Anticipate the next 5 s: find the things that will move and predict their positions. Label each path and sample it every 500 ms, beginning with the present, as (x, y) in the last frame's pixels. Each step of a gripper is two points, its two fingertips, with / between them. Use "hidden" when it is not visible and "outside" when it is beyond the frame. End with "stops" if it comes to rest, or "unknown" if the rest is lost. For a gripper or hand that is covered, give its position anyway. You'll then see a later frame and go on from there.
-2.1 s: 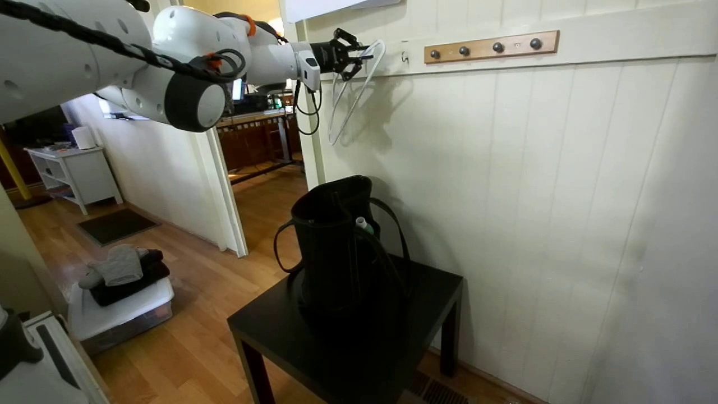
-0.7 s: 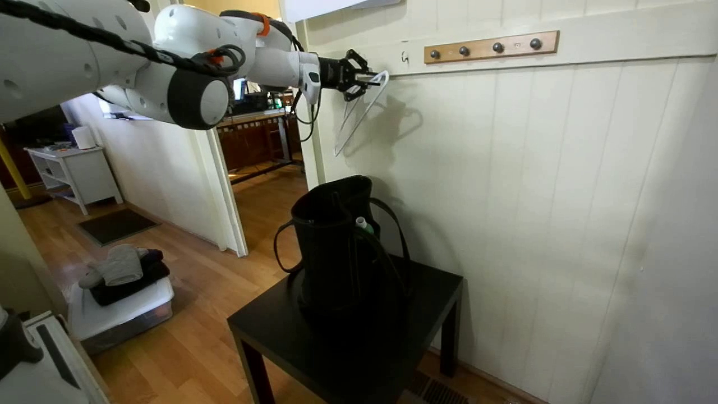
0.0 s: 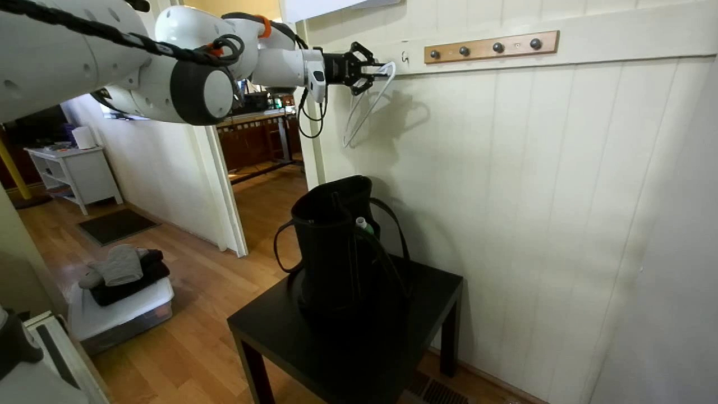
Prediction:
white plastic clothes hanger: (367, 101) (361, 100) (356, 96) (359, 90) (365, 83) (356, 86) (353, 87) (354, 86) (356, 83) (355, 74) (345, 66)
gripper: (386, 72)/(386, 64) (380, 72)/(380, 64) (368, 70)/(368, 62) (382, 53)/(381, 44) (379, 48)/(378, 39) (371, 50)/(370, 41) (361, 58)/(361, 50) (367, 50)/(366, 42) (368, 47)/(366, 38) (366, 34)/(364, 25) (347, 27)/(344, 18)

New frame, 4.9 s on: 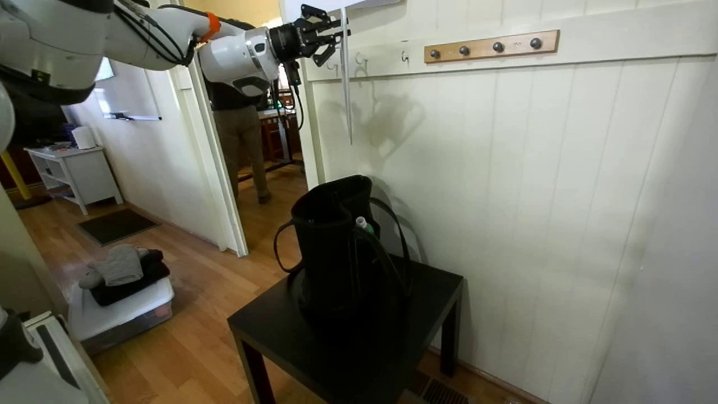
white plastic clothes hanger: (346, 67) (341, 57) (340, 55) (346, 56) (363, 56) (367, 56) (369, 58) (373, 62) (376, 64) (372, 67) (371, 73)
gripper: (349, 29)/(347, 20) (334, 12)/(331, 2) (338, 12)/outside (338, 10)/outside (363, 4)/outside (370, 9)/outside (370, 8)/outside (378, 16)/(375, 7) (380, 13)/(376, 5) (374, 15)/(371, 8) (372, 24)/(368, 18)

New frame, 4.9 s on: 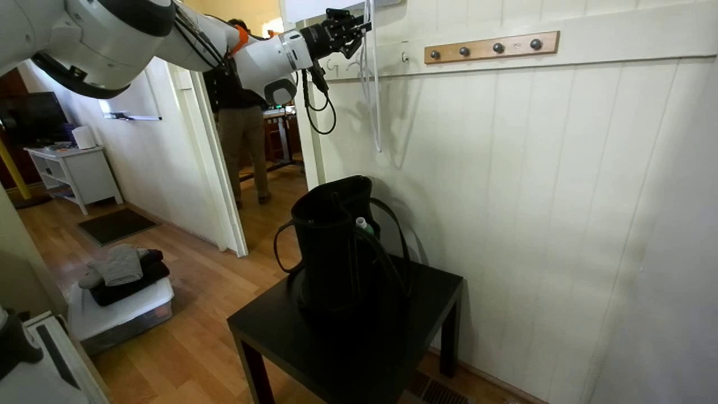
white plastic clothes hanger: (371, 73) (369, 76) (368, 87) (369, 93) (361, 102) (362, 104) (361, 106) (360, 107) (369, 111) (375, 110) (376, 111)
gripper: (372, 22)/(368, 16) (371, 26)/(368, 19) (370, 48)/(367, 42) (370, 60)/(367, 53) (370, 70)/(364, 50) (365, 74)/(359, 38) (366, 86)/(367, 48) (363, 91)/(368, 56) (359, 104)/(371, 75) (351, 106)/(370, 79) (348, 125)/(374, 102)

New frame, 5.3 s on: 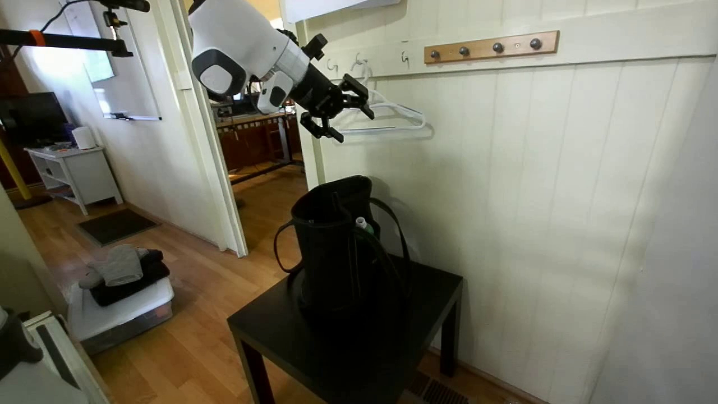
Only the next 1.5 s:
gripper: (343, 138)/(371, 116) (333, 118)/(361, 95) (322, 109)/(350, 87) (320, 108)/(349, 86)

